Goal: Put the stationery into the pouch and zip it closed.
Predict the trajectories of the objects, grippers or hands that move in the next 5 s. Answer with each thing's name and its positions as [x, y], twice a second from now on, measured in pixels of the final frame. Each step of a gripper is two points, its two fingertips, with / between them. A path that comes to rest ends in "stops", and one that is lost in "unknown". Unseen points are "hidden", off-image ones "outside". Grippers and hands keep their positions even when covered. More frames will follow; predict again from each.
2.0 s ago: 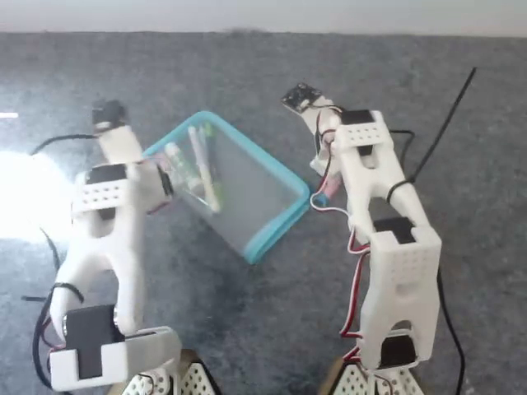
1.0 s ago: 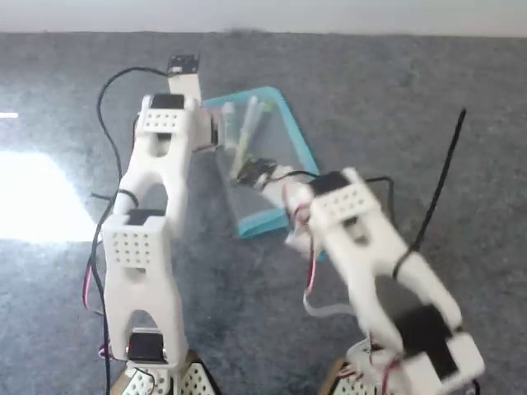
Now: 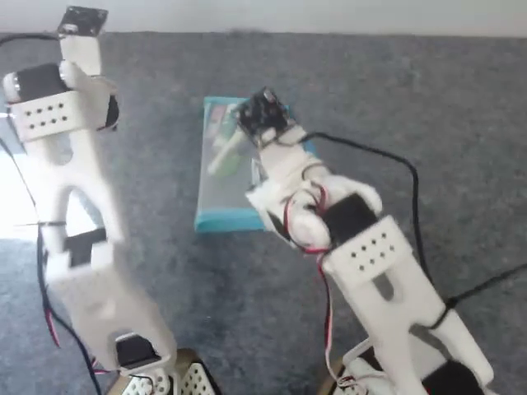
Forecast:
blue mesh zipper pouch: [253, 163] [244, 151] [245, 148] [245, 146] [241, 142] [236, 139] [230, 136] [222, 139] [217, 144] [229, 133] [235, 119]
left gripper: [92, 119]/[114, 119] [132, 189]/[165, 201] [175, 174]/[226, 187] [203, 157]/[260, 177] [215, 144]/[269, 170] [221, 133]/[264, 158] [233, 131]/[254, 148] [236, 127]/[248, 143] [228, 115]/[240, 134] [231, 89]/[245, 100] [242, 54]/[263, 61]
right gripper: [265, 189]/[275, 181] [251, 150]/[261, 143] [254, 140]/[263, 133] [255, 138]/[265, 131] [249, 137]/[260, 130] [242, 135]/[254, 128] [246, 140]/[258, 132] [259, 155]/[285, 138] [267, 181]/[311, 144] [286, 169]/[343, 143] [287, 142]/[343, 116]

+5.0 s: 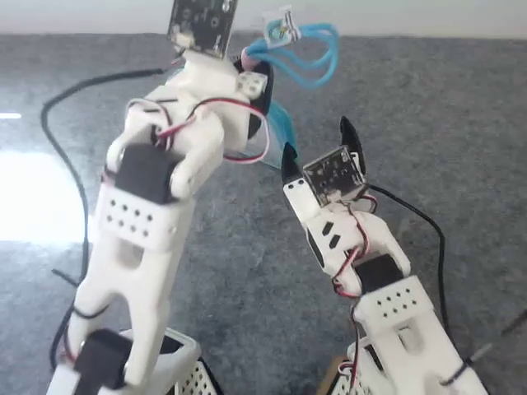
blue mesh zipper pouch: [235, 119] [231, 111] [224, 105] [236, 106] [251, 119] [270, 127] [283, 136] [276, 136] [270, 134] [267, 133] [264, 133]
left gripper: [242, 54]/[263, 61] [218, 46]/[237, 53] [206, 59]/[224, 64] [207, 51]/[225, 55] [204, 44]/[221, 48] [217, 50]/[233, 53] [228, 55]/[245, 58] [228, 65]/[244, 68] [225, 66]/[241, 70] [223, 66]/[239, 69] [228, 69]/[244, 73]
right gripper: [287, 142]/[343, 116] [270, 146]/[319, 111] [266, 130]/[290, 117] [279, 137]/[294, 129] [291, 146]/[300, 141] [322, 163]/[330, 159] [344, 168]/[351, 165] [309, 140]/[317, 137] [293, 132]/[301, 128] [287, 134]/[295, 129] [281, 142]/[290, 136]

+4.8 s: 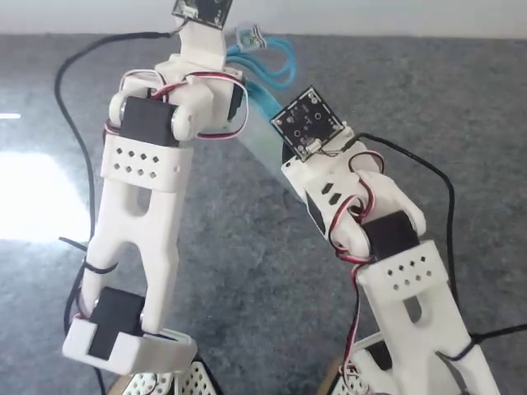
blue mesh zipper pouch: [267, 133] [261, 133] [264, 136] [276, 140] [281, 140] [277, 141] [274, 142] [275, 142] [275, 142] [278, 140] [278, 145]
left gripper: [222, 65]/[239, 68] [236, 75]/[252, 79] [248, 77]/[263, 81] [251, 70]/[266, 74] stops
right gripper: [286, 133]/[294, 128] [275, 154]/[284, 148] [270, 182]/[279, 176] [271, 197]/[280, 189] [278, 187]/[289, 180] [268, 185]/[297, 164] [258, 179]/[299, 149] [272, 169]/[305, 149] [268, 180]/[299, 158] [267, 182]/[298, 160] [291, 183]/[321, 163]

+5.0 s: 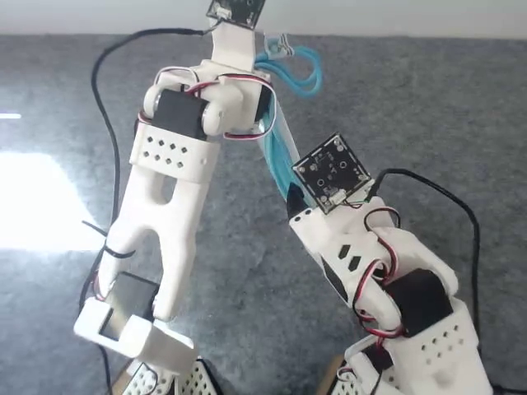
blue mesh zipper pouch: [278, 145] [275, 143] [274, 142] [272, 141] [264, 137] [249, 138] [245, 136] [241, 134] [240, 133] [275, 201] [262, 237]
left gripper: [253, 72]/[268, 76] [252, 72]/[268, 76] [252, 72]/[268, 76] [247, 70]/[263, 74] [234, 64]/[249, 68] [200, 60]/[216, 63] [198, 58]/[213, 61] [198, 58]/[213, 61] [196, 59]/[212, 62] [214, 94]/[229, 97] [220, 119]/[234, 122]
right gripper: [291, 183]/[321, 163] [263, 193]/[292, 171] [255, 182]/[293, 153] [267, 165]/[291, 150] [268, 159]/[281, 153] [285, 171]/[291, 168] [245, 203]/[260, 193] [245, 181]/[266, 164] [249, 165]/[271, 149] [254, 154]/[274, 140] [256, 167]/[275, 154]

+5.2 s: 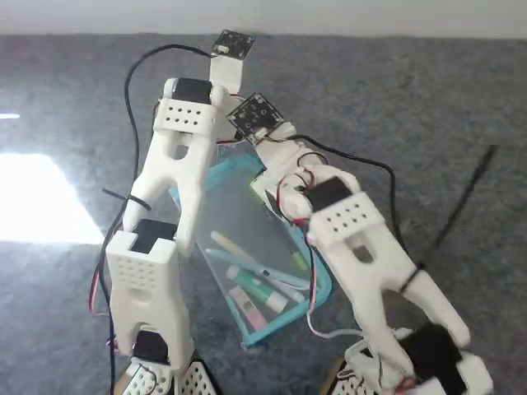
blue mesh zipper pouch: [251, 247] [218, 177] [214, 132] [213, 132] [213, 133] [212, 139] [211, 149] [210, 158] [210, 165] [210, 171] [209, 177]
left gripper: [221, 128]/[234, 130] [188, 35]/[204, 36] [196, 8]/[214, 13] [194, 6]/[214, 12] [192, 4]/[213, 10] [189, 6]/[212, 13] [187, 11]/[209, 18] [186, 18]/[208, 26] [192, 33]/[211, 46] [199, 48]/[214, 67] [203, 59]/[215, 83]
right gripper: [257, 174]/[275, 161] [272, 160]/[288, 148] [268, 155]/[284, 145] [300, 133]/[333, 125] [332, 112]/[382, 105] [323, 116]/[377, 104] [288, 138]/[336, 116] [258, 158]/[300, 128] [250, 168]/[287, 140] [242, 178]/[274, 153] [235, 185]/[261, 163]

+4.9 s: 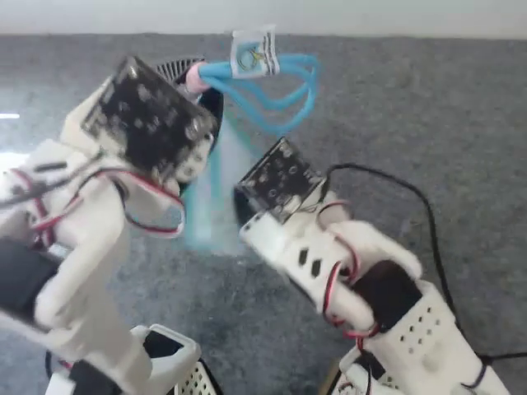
blue mesh zipper pouch: [210, 177] [204, 176] [197, 175] [210, 174] [212, 180] [187, 171] [210, 179] [212, 200] [205, 196] [192, 216] [185, 218]
left gripper: [204, 60]/[216, 84] [198, 56]/[213, 79] [192, 52]/[209, 73] [188, 49]/[207, 70] [188, 49]/[207, 70] [179, 45]/[198, 68] [183, 49]/[202, 72] [216, 99]/[216, 128] [212, 103]/[215, 124] [200, 100]/[206, 116] [191, 92]/[200, 107]
right gripper: [236, 186]/[263, 163] [232, 182]/[253, 164] [228, 179]/[243, 165] [223, 199]/[231, 191] [233, 185]/[274, 147] [217, 171]/[242, 149] [251, 182]/[303, 134] [285, 195]/[337, 157] [287, 216]/[338, 171] [274, 228]/[324, 177] [254, 238]/[304, 182]

